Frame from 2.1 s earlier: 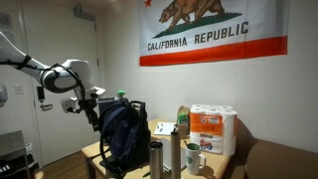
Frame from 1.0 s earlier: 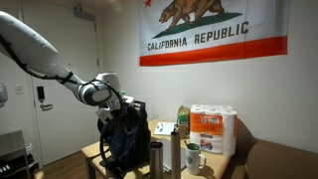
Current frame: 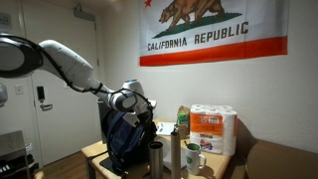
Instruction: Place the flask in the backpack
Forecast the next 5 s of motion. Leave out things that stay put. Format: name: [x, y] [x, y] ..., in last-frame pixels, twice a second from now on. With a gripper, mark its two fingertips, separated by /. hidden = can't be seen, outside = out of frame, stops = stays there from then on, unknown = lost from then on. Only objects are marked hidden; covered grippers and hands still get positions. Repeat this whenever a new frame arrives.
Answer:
gripper: [155, 136]/[148, 131] [156, 137]/[148, 132] [156, 144]/[148, 138] [157, 148]/[149, 142] [155, 145]/[148, 138] [151, 139]/[144, 132] [152, 140]/[144, 135] [152, 147]/[143, 141] [155, 151]/[147, 145] [157, 147]/[148, 142] [157, 148]/[149, 143]

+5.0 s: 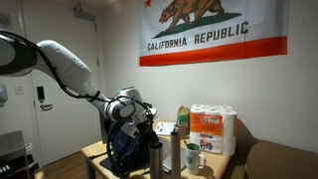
stainless steel flask: [156, 161] [158, 160] [160, 159] [162, 151] [162, 119] [157, 98] [149, 86] [144, 88] [140, 95] [139, 100] [140, 100]
gripper: [157, 148]/[149, 143] [157, 150]/[150, 146] [156, 149]/[154, 148] [157, 140]/[157, 139] [157, 109]/[157, 109] [153, 84]/[152, 84] [145, 75]/[145, 74] [139, 78]/[138, 78] [136, 88]/[136, 87] [134, 92]/[134, 91] [136, 92]/[136, 91]

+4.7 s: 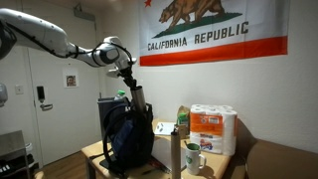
stainless steel flask: [139, 100] [140, 100] [140, 100] [141, 107] [141, 111] [141, 109] [141, 107] [142, 108] [139, 110] [135, 114] [134, 118]
gripper: [135, 92]/[135, 92] [136, 91]/[136, 91] [136, 92]/[135, 92] [137, 99]/[136, 99] [136, 105]/[135, 105] [135, 104]/[135, 103] [136, 97]/[135, 97] [136, 98]/[136, 98] [136, 103]/[136, 103] [132, 109]/[131, 109] [131, 114]/[131, 114]

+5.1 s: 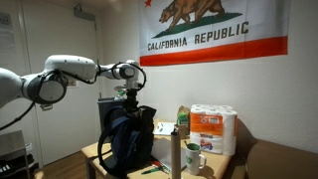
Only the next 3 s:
gripper: [131, 114]/[131, 114] [131, 115]/[130, 115] [131, 119]/[126, 117] [133, 113]/[125, 111] [133, 98]/[125, 97] [138, 83]/[130, 82] [140, 80]/[130, 78]

